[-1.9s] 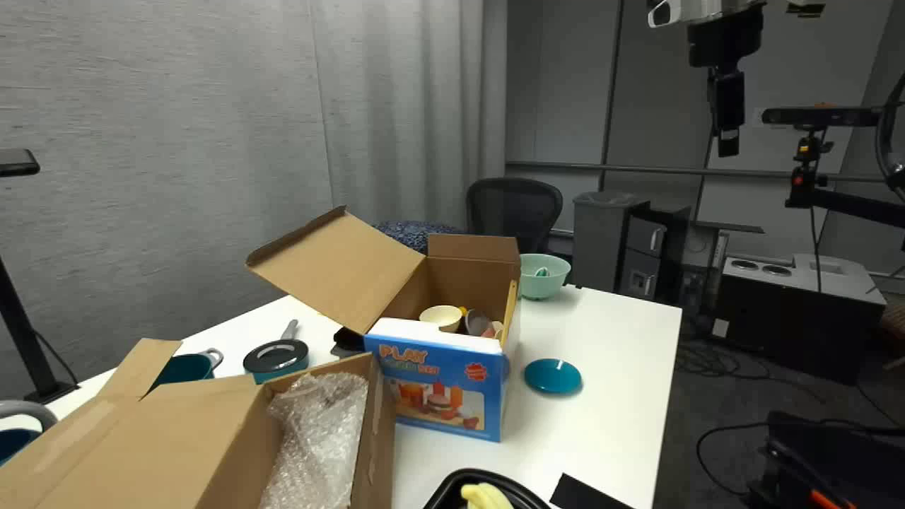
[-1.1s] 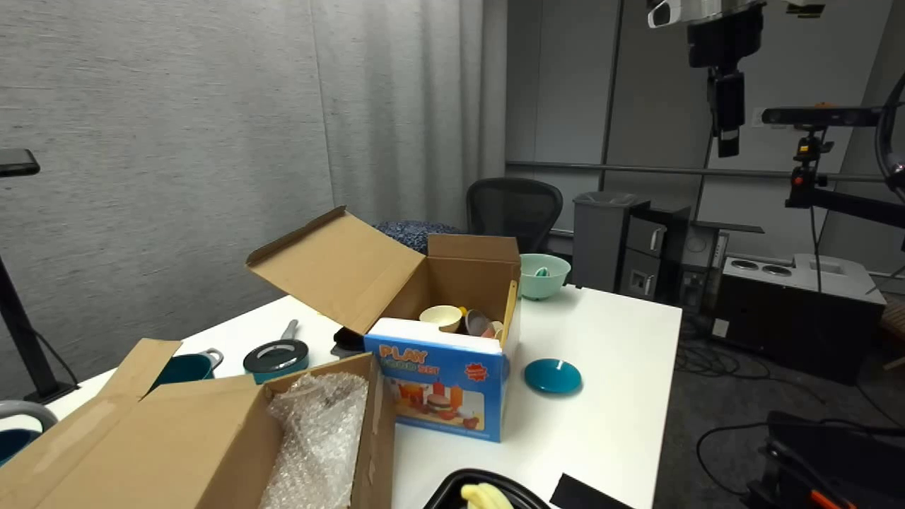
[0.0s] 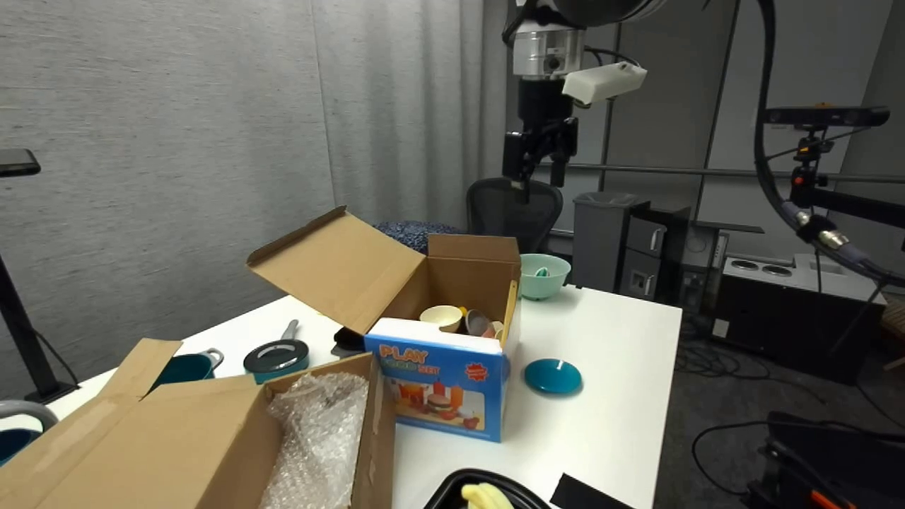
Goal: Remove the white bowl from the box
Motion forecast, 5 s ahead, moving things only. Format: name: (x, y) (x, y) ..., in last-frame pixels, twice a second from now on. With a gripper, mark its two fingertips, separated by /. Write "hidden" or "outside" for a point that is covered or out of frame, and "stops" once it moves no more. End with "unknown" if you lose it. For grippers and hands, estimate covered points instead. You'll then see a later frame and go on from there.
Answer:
small white bowl: (440, 320) (440, 320) (440, 320) (440, 320) (440, 320) (441, 320) (444, 318) (452, 310) (457, 291) (442, 274) (420, 242)
gripper: (557, 185)/(525, 201) (550, 185)/(517, 202) (549, 193)/(517, 210) (522, 245)/(489, 265) (488, 275)/(455, 296) (468, 302)/(434, 326) (459, 324)/(426, 351) (457, 318)/(441, 331) (445, 301)/(444, 302) (430, 283)/(429, 284) (410, 251)/(409, 252)

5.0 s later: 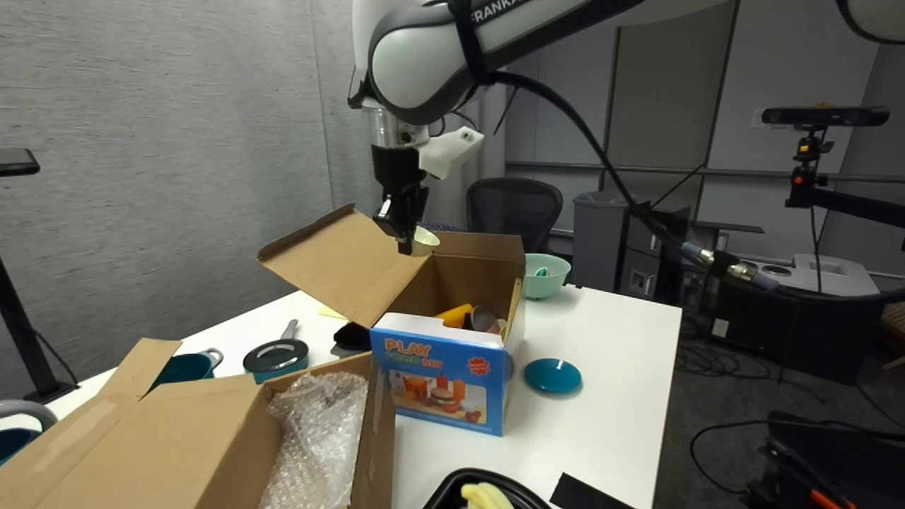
small white bowl: (420, 242) (369, 282) (368, 331) (371, 354) (368, 360) (364, 360) (366, 373) (364, 374) (359, 393) (379, 413) (422, 405)
large cardboard box with bubble wrap: (226, 444) (226, 444) (226, 444) (214, 440) (209, 437) (206, 435) (206, 433) (206, 433) (207, 433) (215, 431) (221, 430)
gripper: (410, 251)/(409, 252) (362, 289)/(361, 291) (370, 340)/(370, 342) (382, 365)/(383, 367) (359, 386)/(359, 389) (352, 368)/(351, 371) (357, 391)/(355, 393) (357, 391)/(355, 393) (345, 405)/(343, 408) (365, 459)/(363, 463) (418, 384)/(416, 387)

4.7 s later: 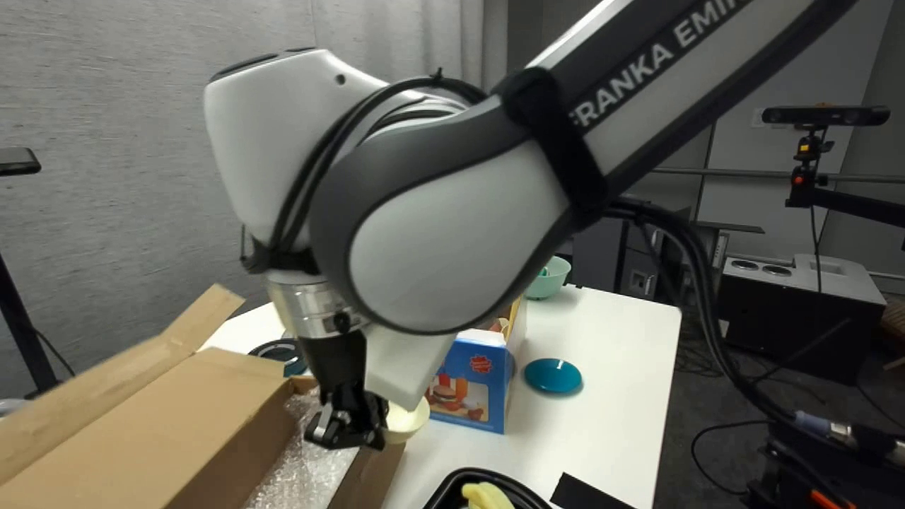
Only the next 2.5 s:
small white bowl: (397, 417) (443, 395) (489, 372) (481, 392) (464, 420) (451, 441)
gripper: (378, 437)/(376, 441) (475, 372)/(473, 374) (489, 382)/(488, 384) (452, 416)/(450, 418) (441, 442)/(437, 455) (448, 408)/(443, 460)

